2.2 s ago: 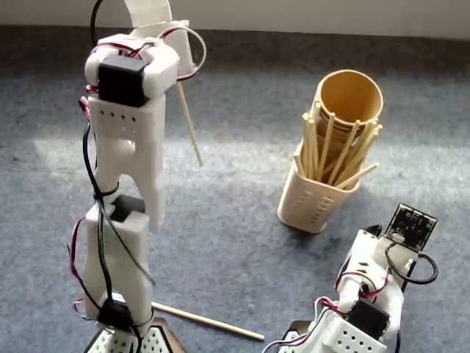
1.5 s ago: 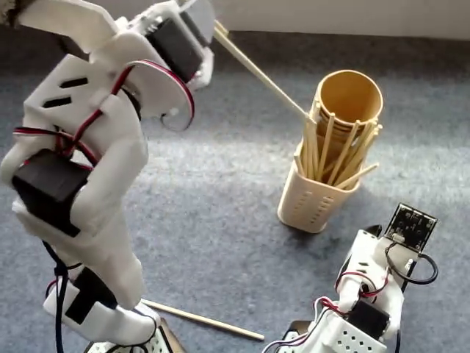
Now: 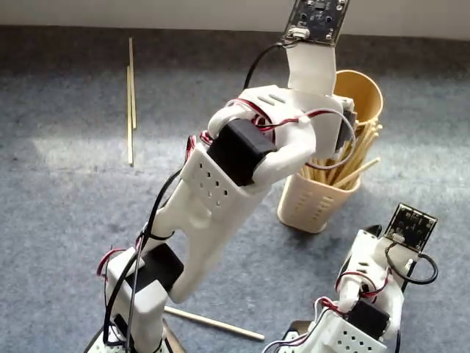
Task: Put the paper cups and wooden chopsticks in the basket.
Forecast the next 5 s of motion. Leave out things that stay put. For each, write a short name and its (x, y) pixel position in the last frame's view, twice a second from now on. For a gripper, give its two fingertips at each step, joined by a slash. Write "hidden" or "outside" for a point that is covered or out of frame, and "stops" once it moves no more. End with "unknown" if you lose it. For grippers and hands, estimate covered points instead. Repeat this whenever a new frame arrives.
wooden chopstick: (130, 115) (130, 115) (130, 115) (130, 115) (130, 115) (130, 115) (130, 115) (131, 107) (152, 89) (281, 83) (381, 86)
wooden chopstick: (132, 83) (132, 83) (132, 83) (132, 83) (132, 83) (132, 83) (132, 83) hidden hidden (320, 38) (407, 44)
left gripper: (334, 107)/(352, 112) (279, 87)/(297, 90) (100, 78)/(116, 72) (120, 100)/(134, 94) (138, 111)/(153, 105) (123, 104)/(138, 98) (126, 111)/(139, 106) (128, 105)/(132, 103) (147, 84)/(153, 82) (278, 79)/(285, 80) (367, 99)/(374, 102)

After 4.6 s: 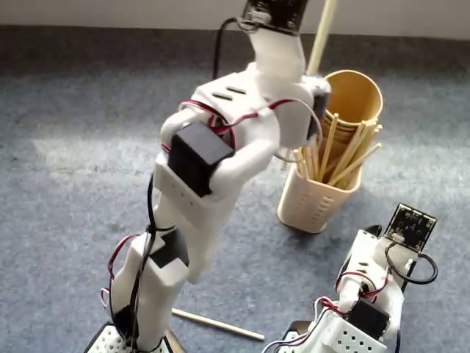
wooden chopstick: (306, 82) (400, 87) (370, 76) (322, 62) (238, 58) (143, 62) (214, 15) (40, 160) (147, 115) (287, 107) (339, 98)
wooden chopstick: (320, 38) (428, 46) (395, 31) (338, 16) (239, 9) (131, 10) hidden (10, 99) (136, 56) (297, 56) (356, 53)
left gripper: (304, 78)/(311, 79) (383, 104)/(389, 108) (368, 74)/(375, 77) (321, 49)/(331, 53) (230, 34)/(243, 36) (128, 26)/(143, 22) (200, 0)/(211, 0) (10, 120)/(23, 109) (134, 96)/(147, 92) (283, 100)/(293, 103) (339, 88)/(348, 91)

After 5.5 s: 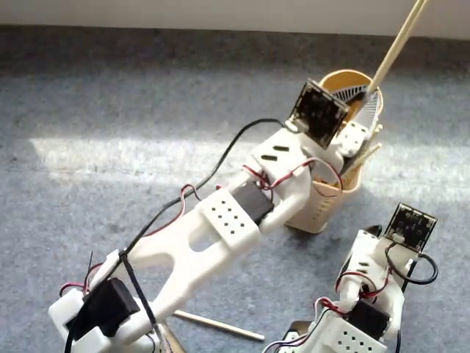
wooden chopstick: (364, 105) (351, 104) (346, 118) (341, 132) (336, 146) (316, 153) stops
wooden chopstick: (389, 63) (377, 65) (365, 88) (353, 111) (341, 134) (321, 125) stops
left gripper: (368, 88)/(377, 91) (342, 110)/(350, 115) (345, 104)/(357, 111) (349, 98)/(364, 106) (353, 92)/(372, 102) (294, 36)/(316, 42) (133, 121)/(151, 120) (150, 229)/(164, 239) (177, 285)/(183, 302) (187, 306)/(189, 322) (189, 311)/(190, 323)
right gripper: (378, 226)/(383, 229) (378, 226)/(383, 229) (378, 226)/(383, 229) (378, 226)/(383, 229) (378, 226)/(383, 229) (378, 226)/(383, 229) (387, 243)/(392, 246) (385, 249)/(390, 252) stops

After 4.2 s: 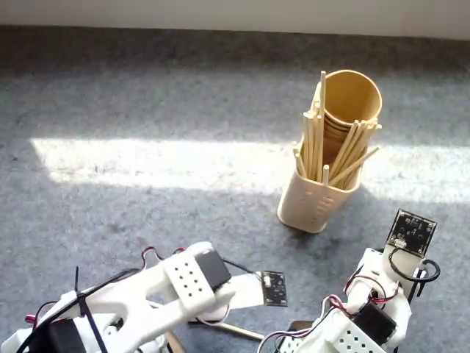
wooden chopstick: (193, 317) (193, 318) (193, 320) (193, 321) hidden hidden hidden (181, 240) stops
left gripper: (185, 303)/(188, 322) (188, 308)/(189, 323) (190, 313)/(191, 323) (192, 313)/(192, 319) (190, 291)/(192, 297) (189, 269)/(191, 274) (188, 275)/(190, 285) (188, 301)/(189, 319) (184, 222)/(195, 238) (179, 232)/(189, 248) (179, 233)/(187, 247)

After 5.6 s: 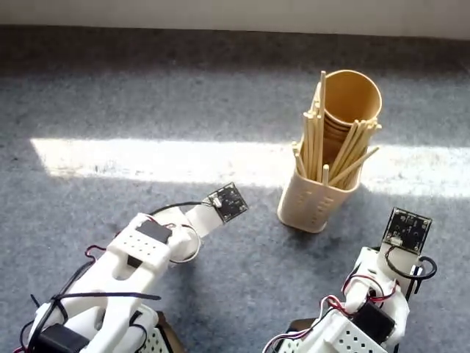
wooden chopstick: hidden (187, 104) (258, 86) (330, 68) (334, 69) (339, 184) stops
left gripper: (178, 239)/(182, 244) (178, 116)/(184, 118) (253, 88)/(261, 90) (328, 60)/(337, 63) (330, 68)/(339, 71) (349, 85)/(366, 93) (263, 114)/(279, 118) (177, 143)/(192, 142) (113, 172)/(125, 168) (132, 193)/(139, 190) (129, 170)/(135, 169)
right gripper: (380, 248)/(386, 250) (380, 248)/(386, 250) (380, 248)/(386, 250) (380, 248)/(386, 250) (380, 248)/(386, 250) (380, 248)/(386, 250) (382, 239)/(387, 241) (384, 229)/(388, 232) (378, 219)/(382, 222) (347, 209)/(351, 212) (336, 213)/(341, 215)

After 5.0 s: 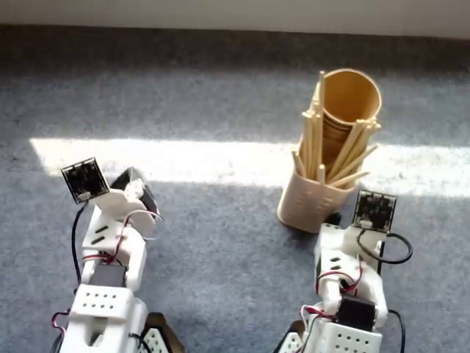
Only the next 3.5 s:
left gripper: (129, 170)/(135, 169) (132, 209)/(138, 207) (134, 240)/(140, 238) stops
right gripper: (336, 213)/(341, 215) (354, 240)/(359, 243) (370, 261)/(374, 265) (371, 263)/(375, 267) stops

